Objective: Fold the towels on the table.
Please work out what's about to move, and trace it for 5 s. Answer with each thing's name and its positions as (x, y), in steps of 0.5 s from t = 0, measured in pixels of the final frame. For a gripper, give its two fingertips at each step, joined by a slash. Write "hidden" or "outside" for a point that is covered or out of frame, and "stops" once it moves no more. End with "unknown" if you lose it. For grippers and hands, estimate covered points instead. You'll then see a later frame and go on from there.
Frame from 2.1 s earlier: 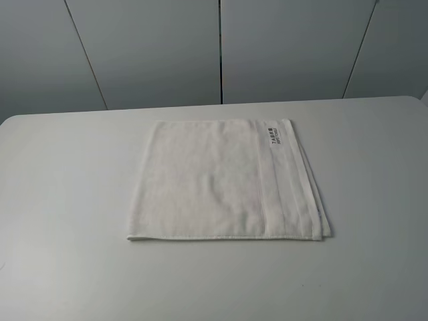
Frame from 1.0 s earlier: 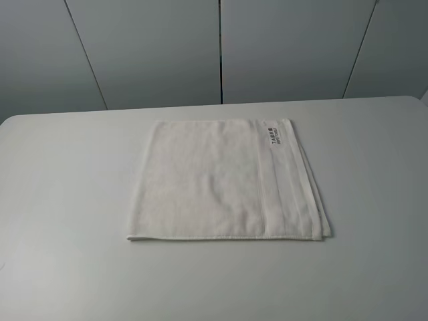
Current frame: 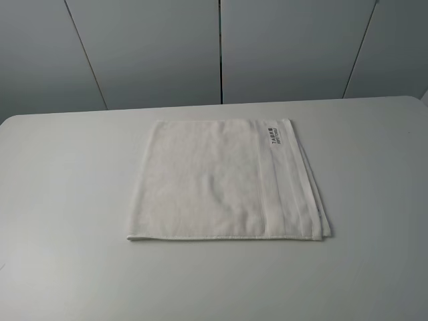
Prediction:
left gripper: outside outside outside outside (65, 189)/(66, 170) (118, 221)/(113, 181) (126, 238)/(126, 200) (132, 251)/(137, 215) stops
right gripper: outside outside outside outside (363, 168)/(358, 158) (339, 179)/(334, 171) (338, 177)/(333, 169) (337, 182)/(336, 165) (337, 217)/(350, 165) (322, 255)/(316, 208) (321, 253)/(314, 212)

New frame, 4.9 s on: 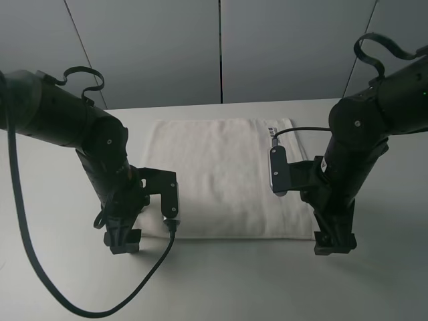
white towel: (226, 181) (226, 181) (226, 183) (225, 184) (225, 186) (224, 192) (224, 197) (226, 192) (228, 178) (227, 172) (226, 174)
left gripper: (132, 251)/(137, 215) (132, 251)/(137, 215) (133, 247)/(137, 216) (133, 237)/(136, 221) (133, 228)/(134, 223) (128, 224)/(129, 219) (123, 220)/(124, 214) (130, 195)/(130, 189) (137, 165)/(136, 159) (141, 152)/(139, 146) (144, 157)/(146, 147)
right gripper: (322, 253)/(314, 211) (319, 252)/(311, 213) (307, 231)/(306, 225) (304, 232)/(302, 226) (302, 234)/(301, 227) (309, 234)/(308, 228) (315, 235)/(314, 228) (306, 204)/(307, 198) (292, 167)/(294, 161) (280, 156)/(283, 151) (279, 160)/(279, 149)

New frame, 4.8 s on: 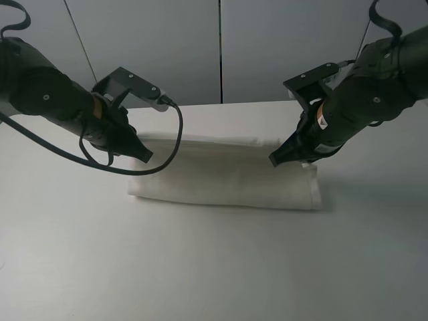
left gripper: (144, 153)/(142, 148) (144, 162)/(151, 145) (147, 164)/(129, 147) (144, 161)/(110, 155) (148, 173)/(114, 168) (149, 176)/(115, 170) (149, 178)/(116, 172) stops
right gripper: (275, 159)/(278, 153) (285, 161)/(282, 144) (288, 167)/(319, 147) (286, 165)/(339, 157) (287, 166)/(342, 160) (286, 170)/(339, 164) (285, 174)/(335, 168) (284, 178)/(328, 172) (284, 181)/(318, 175) (284, 184)/(307, 178) (284, 184)/(294, 180)

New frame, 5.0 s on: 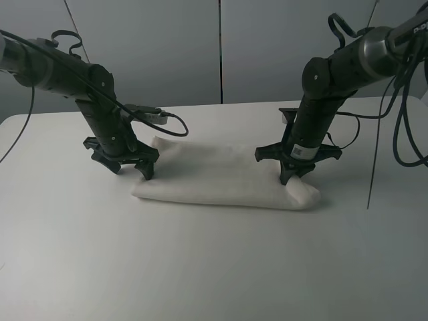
white towel: (225, 175) (228, 175) (212, 170) (195, 171) (184, 171) (180, 171) (177, 171) stops
left gripper: (149, 179)/(117, 173) (150, 181)/(118, 175) (149, 181)/(117, 176) (148, 181)/(117, 176) (146, 183)/(114, 177) (143, 164)/(110, 158) (141, 132)/(108, 124) (138, 114)/(104, 104) (120, 92)/(83, 78) outside outside
right gripper: (284, 184)/(294, 180) (291, 178)/(299, 173) (253, 153)/(263, 150) (215, 142)/(225, 141) (187, 140)/(197, 140) (170, 130)/(187, 136) (155, 115)/(184, 133) (145, 109)/(184, 131) (172, 95)/(214, 107) (242, 59)/(291, 49) (314, 99)/(318, 86)

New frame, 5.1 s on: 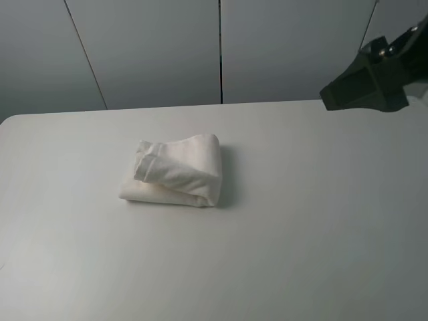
right gripper: (326, 107)/(322, 94) (418, 185)/(414, 166) outside outside outside outside outside outside outside outside outside

